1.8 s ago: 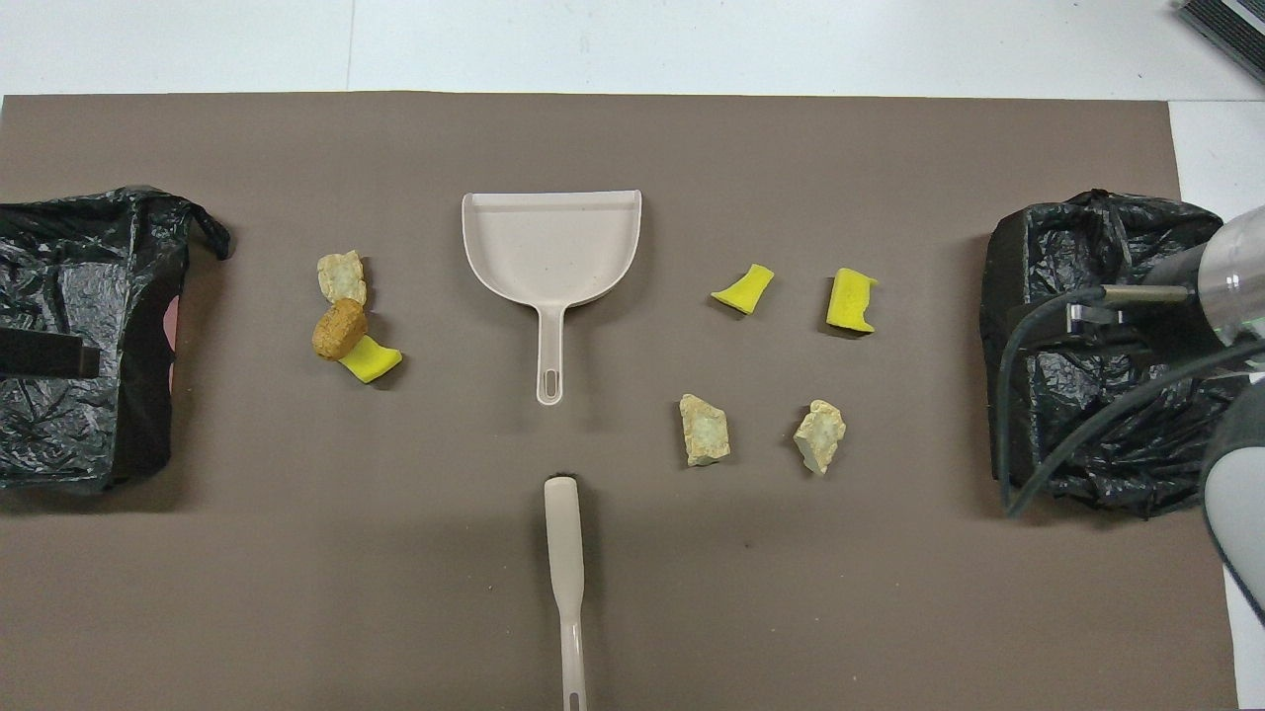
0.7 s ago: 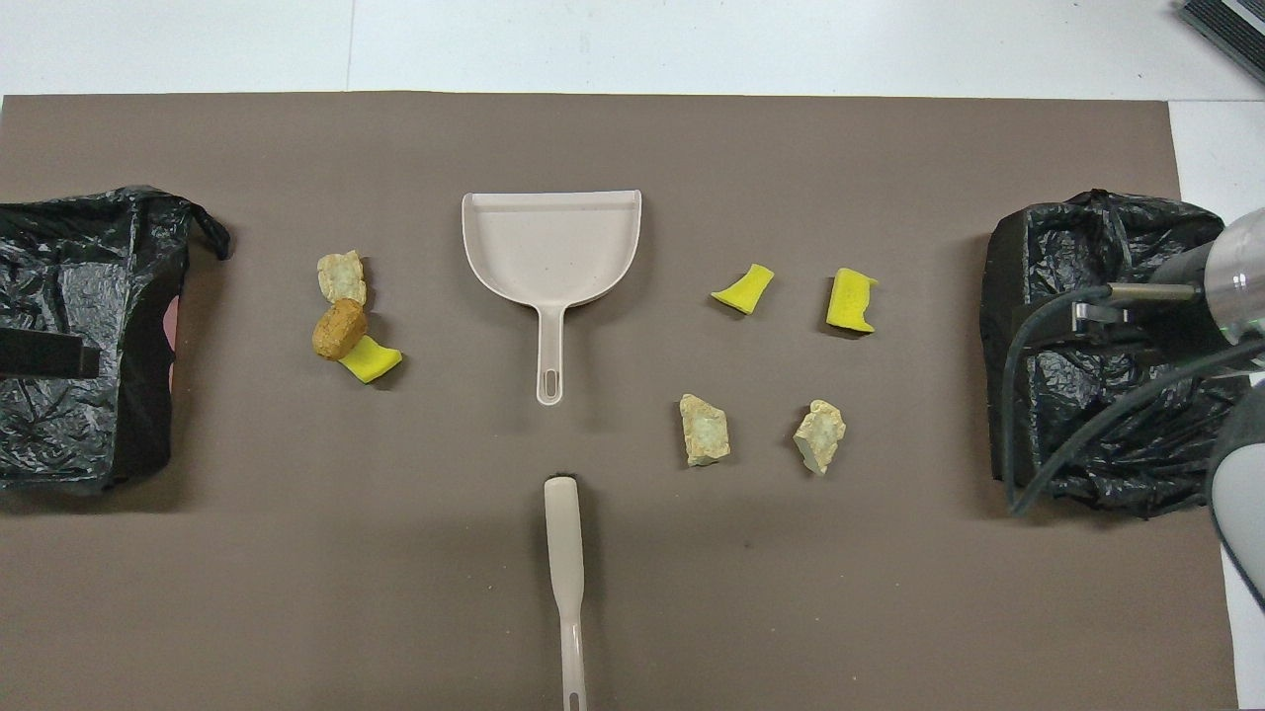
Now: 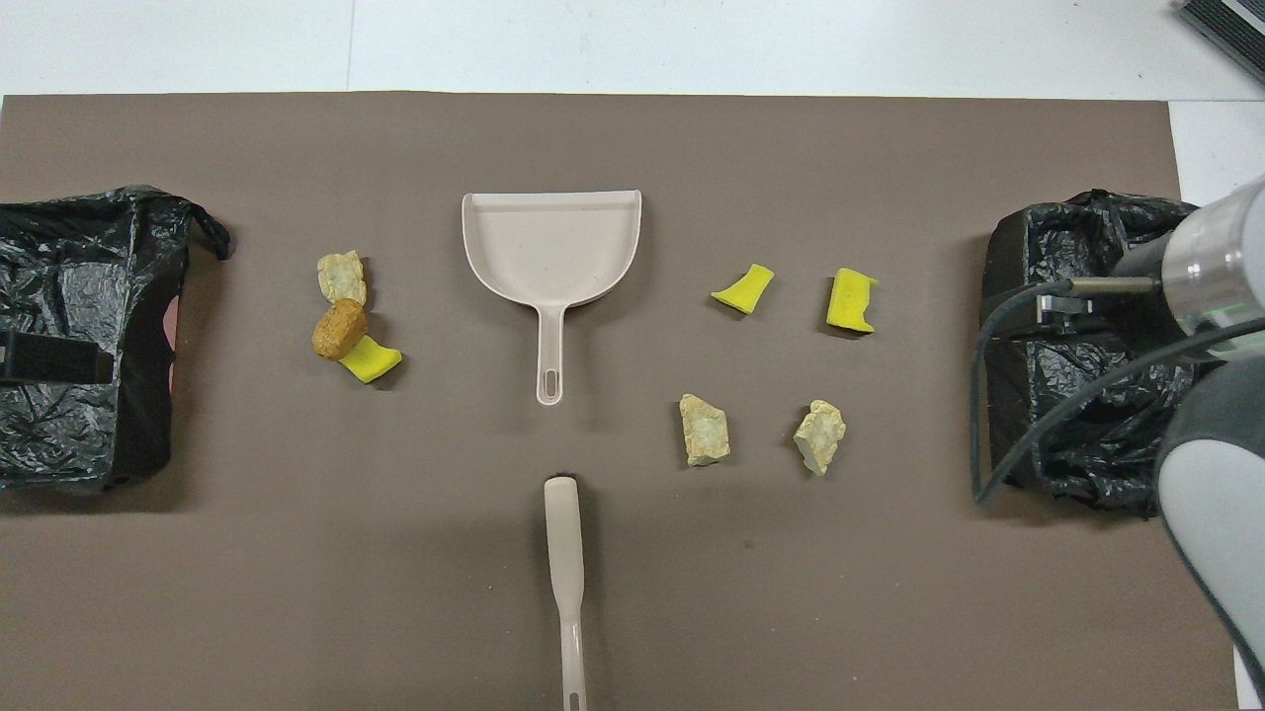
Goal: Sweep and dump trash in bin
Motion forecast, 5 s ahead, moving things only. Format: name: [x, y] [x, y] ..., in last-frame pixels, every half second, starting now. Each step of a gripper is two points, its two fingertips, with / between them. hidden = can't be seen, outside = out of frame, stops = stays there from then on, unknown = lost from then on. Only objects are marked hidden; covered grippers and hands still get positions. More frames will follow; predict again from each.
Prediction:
beige dustpan: [551, 261] [551, 261] [551, 261] [551, 261] [551, 261] [551, 261] [553, 259] [562, 226] [551, 233] [547, 259] [561, 279]
beige hand brush: [567, 589] [567, 589] [567, 589] [567, 589] [567, 589] [567, 589] [552, 596] [501, 611] [379, 564] [256, 497] [238, 459]
robot's left gripper: [101, 369]/outside [250, 493]/[142, 476] [449, 576]/[354, 565] [584, 636]/[504, 623] [613, 658]/[538, 646] [583, 651]/[561, 648] [556, 658]/[534, 656] [514, 671]/[491, 670] [401, 631]/[376, 635] [245, 543]/[220, 550] [272, 501]/[248, 508]
robot's right gripper: [1088, 334]/[976, 330] [936, 306]/[835, 310] [764, 292]/[672, 296] [660, 322]/[577, 323] [604, 346]/[533, 348] [586, 342]/[529, 344] [569, 342]/[543, 343] [594, 303]/[569, 305] [600, 308]/[578, 321] [631, 290]/[617, 311] [659, 279]/[655, 304]

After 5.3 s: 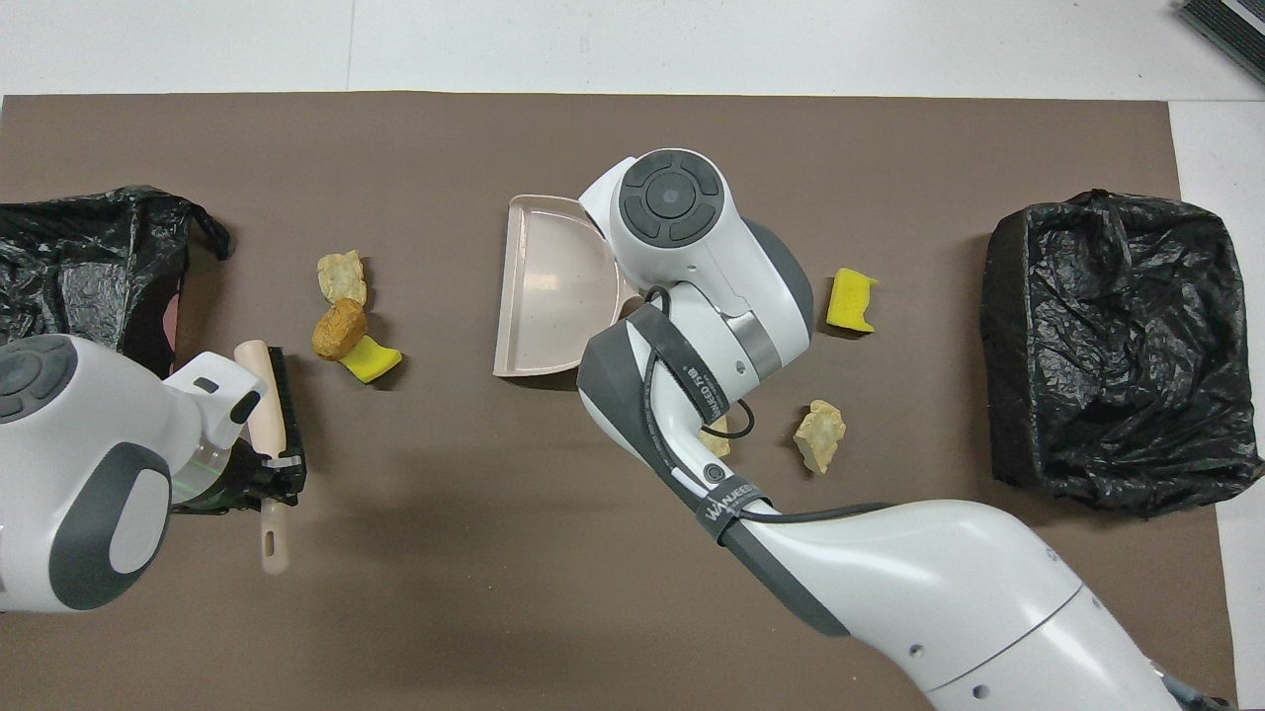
beige dustpan: [571, 290] [573, 313] [567, 319] [565, 321] [565, 322] [565, 322] [565, 322] [566, 322] [577, 311] [645, 255] [811, 235]
beige hand brush: [267, 444] [362, 414] [466, 402] [346, 352] [317, 322] [380, 325] [465, 351] [459, 377] [410, 436] [472, 533] [505, 549]
brown oval nugget: [340, 328] [386, 305] [422, 288] [431, 284] [431, 284] [471, 288] [540, 291] [558, 284] [570, 271] [640, 213] [806, 191]
pale flat food piece: [342, 278] [342, 278] [342, 278] [343, 280] [364, 286] [428, 306] [515, 329] [542, 328] [549, 320] [614, 265] [778, 247]
yellow and green sponge piece: [370, 357] [400, 350] [531, 353] [565, 355] [565, 355] [565, 355] [571, 355] [581, 354] [591, 345] [661, 298] [829, 282]
robot's left gripper: [325, 483]/[303, 490] [400, 461]/[379, 466] [513, 453]/[492, 456] [369, 416]/[345, 420] [266, 354]/[243, 356] [394, 380]/[373, 378] [485, 414]/[464, 413] [470, 421]/[447, 421] [422, 495]/[395, 497] [490, 591]/[466, 594] [521, 597]/[499, 600]
robot's right gripper: [670, 278]/[670, 303] [664, 289]/[665, 314] [659, 293]/[661, 317] [659, 294]/[661, 318] [659, 296]/[661, 320] [660, 298]/[661, 322] [661, 300]/[662, 324] [661, 299]/[662, 324] [666, 293]/[667, 317] [761, 242]/[760, 269] [953, 212]/[951, 242]

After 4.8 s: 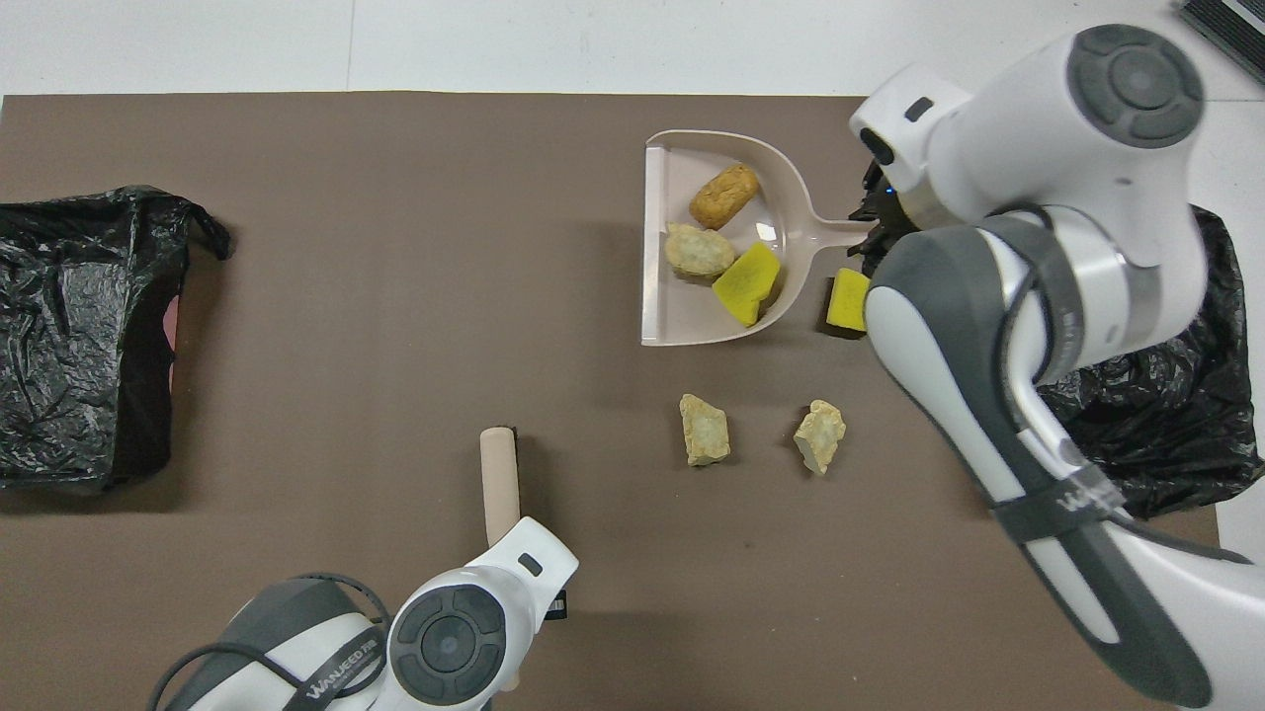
beige dustpan: [729, 237] [932, 231] [1115, 268] [1172, 299] [1185, 306] [1210, 298] [1218, 283] [1209, 264] [1190, 245] [1139, 233] [1034, 201]
brown oval nugget: [725, 194] [926, 188] [1114, 225] [1149, 257] [1085, 268] [1061, 271] stops
pale flat food piece: [698, 249] [898, 245] [1081, 280] [1127, 315] [1101, 333] [1091, 339] [1097, 341] [1101, 343] hidden hidden hidden
yellow and green sponge piece: [747, 282] [950, 280] [1131, 319] [1182, 347] [1157, 358] [1163, 355] [1172, 346] [1148, 336] [1105, 331] [1079, 326] [1079, 324]
robot's left gripper: [518, 601]/[496, 603] [521, 598]/[499, 600] [538, 584]/[477, 591] [447, 503]/[360, 515] [287, 450]/[195, 458] [184, 404]/[86, 412] [121, 376]/[9, 385] [105, 362]/outside [102, 357]/outside stops
robot's right gripper: [865, 222]/[864, 251] [1080, 220]/[1079, 251] outside outside outside outside outside outside outside outside [1188, 218]/[1172, 251]

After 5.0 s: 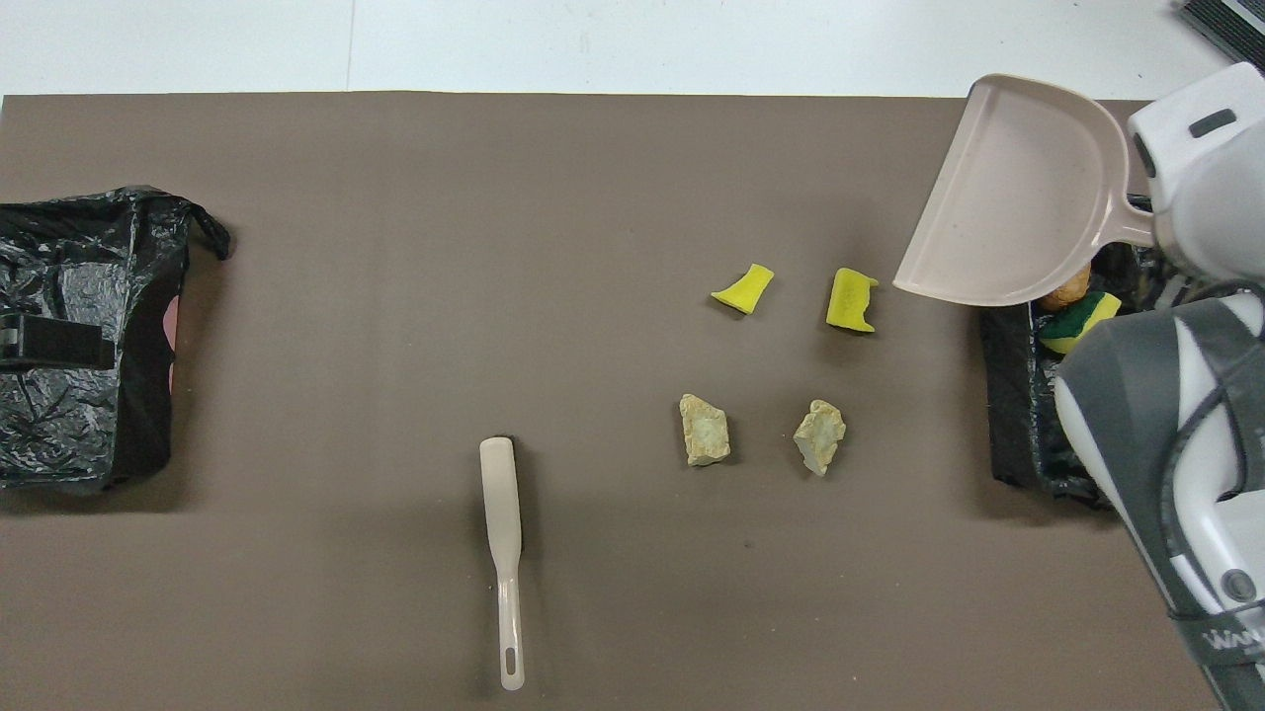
beige dustpan: [1030, 200] [886, 182] [745, 166] [651, 191] [581, 230] [549, 257] [540, 264] stops
robot's right gripper: [1181, 219]/[1165, 252] [992, 247]/[968, 272] [822, 243]/[796, 259] [686, 274]/[660, 282] [604, 311]/[578, 315] [561, 342]/[537, 343] [553, 346]/[528, 346] [547, 346]/[522, 346] [546, 333]/[504, 332] [550, 365]/[489, 364] [550, 468]/[478, 473]

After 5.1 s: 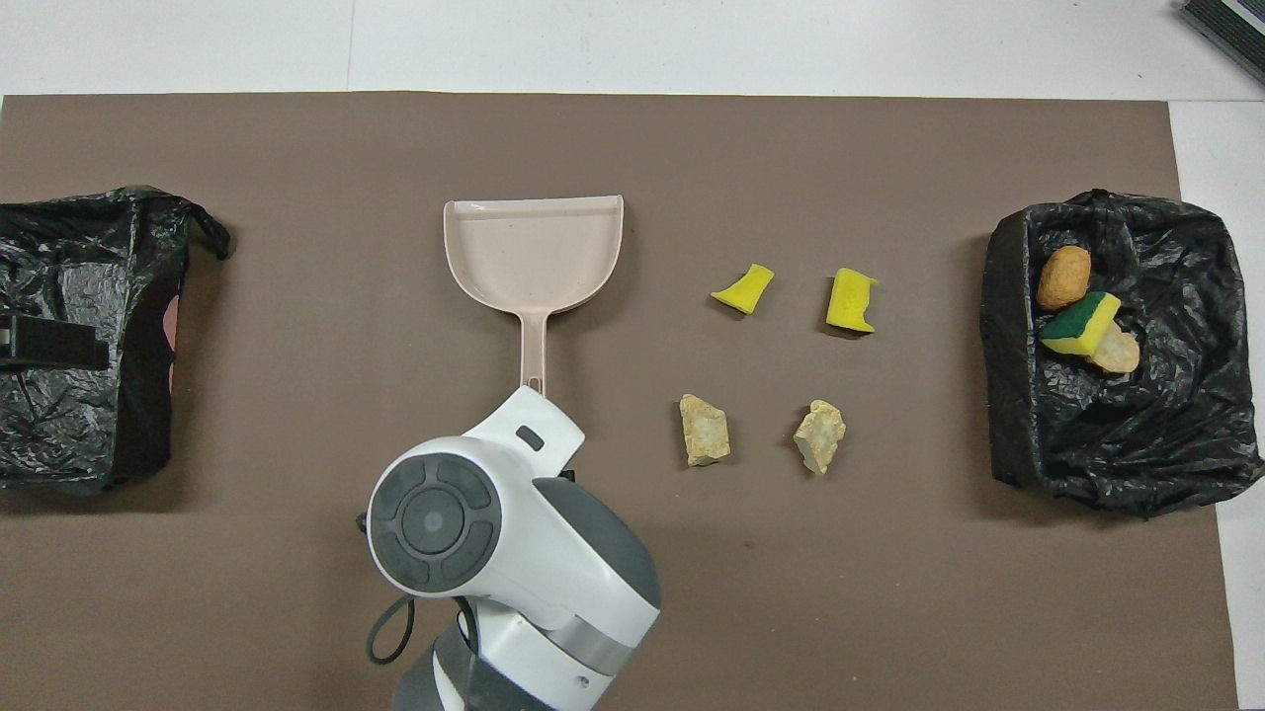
beige dustpan: [534, 267] [534, 267] [534, 267] [534, 267] [534, 267] [539, 267] [506, 255] [435, 240] [472, 288] [504, 364] [518, 402]
beige hand brush: [504, 553] [504, 553] [504, 553] [504, 553] [504, 553] [504, 553] [517, 555] [610, 548] [746, 531] [822, 515] [824, 503]
robot's left gripper: [92, 355]/outside [121, 319]/[4, 327] [382, 263]/[288, 267] [545, 330]/[467, 325] [574, 374]/[502, 371] [542, 384]/[517, 383] [487, 373]/[461, 368] [389, 359]/[363, 352] [364, 370]/[347, 349] [363, 445]/[354, 421] [382, 460]/[374, 434]
robot's right gripper: [544, 482]/[472, 488] [534, 567]/[470, 578] [553, 609]/[497, 621] [537, 620]/[488, 631] [531, 622]/[497, 629] [527, 623]/[506, 628] [530, 630]/[508, 631] [599, 633]/[576, 628] [737, 616]/[716, 606] [821, 575]/[799, 565] [823, 572]/[802, 563]

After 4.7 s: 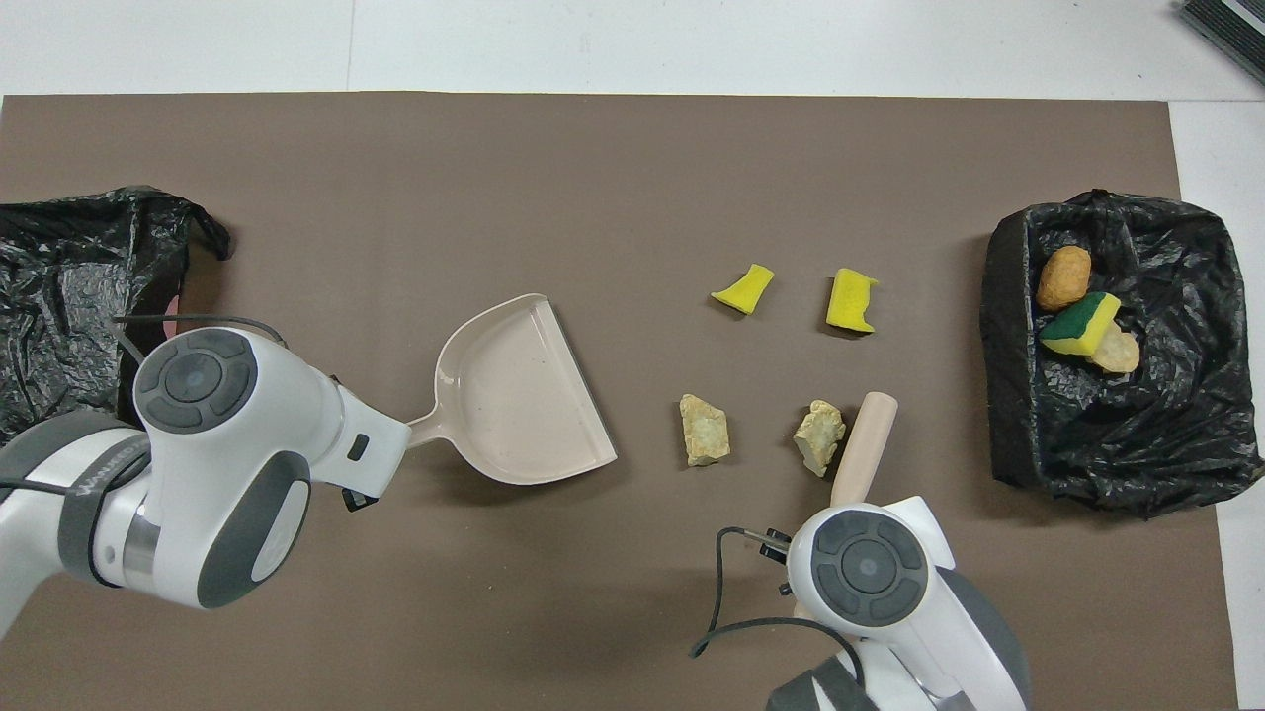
beige dustpan: [512, 397] [524, 405] [525, 405] [523, 401] [520, 396] [515, 379] [517, 369] stops
beige hand brush: [842, 506] [809, 501] [716, 514] [645, 522] [575, 529] [603, 471] [752, 365] [891, 314] [906, 340] [801, 351] [734, 365]
small yellow sponge piece: [743, 290] [743, 290] [743, 290] [743, 290] [743, 290] [743, 290] [743, 290] [743, 290] [742, 290] [716, 292] [651, 306]
rectangular yellow sponge piece: [850, 300] [850, 300] [850, 300] [850, 300] [850, 300] [850, 300] hidden [850, 300] [847, 300] [754, 306] [688, 318]
pale yellowish food chunk: [704, 429] [704, 429] [676, 429] [605, 410] [535, 390] [530, 372] [527, 361] stops
pale yellowish food chunk: [818, 434] [798, 433] [713, 440] [629, 438] [547, 436] [540, 419] [540, 409] stops
robot's left gripper: [372, 465]/[364, 440] [388, 465]/[380, 440] [387, 465]/[380, 440] [387, 465]/[379, 440] [387, 462]/[379, 438] [390, 451]/[380, 427] stops
robot's right gripper: [830, 574]/[809, 564] [799, 569]/[779, 561] [698, 587]/[678, 579] [611, 591]/[590, 585] [583, 604]/[561, 603] [606, 560]/[583, 561] [760, 425]/[738, 427] [916, 371]/[894, 374] [927, 401]/[906, 403] [823, 411]/[803, 414] [752, 427]/[733, 430]

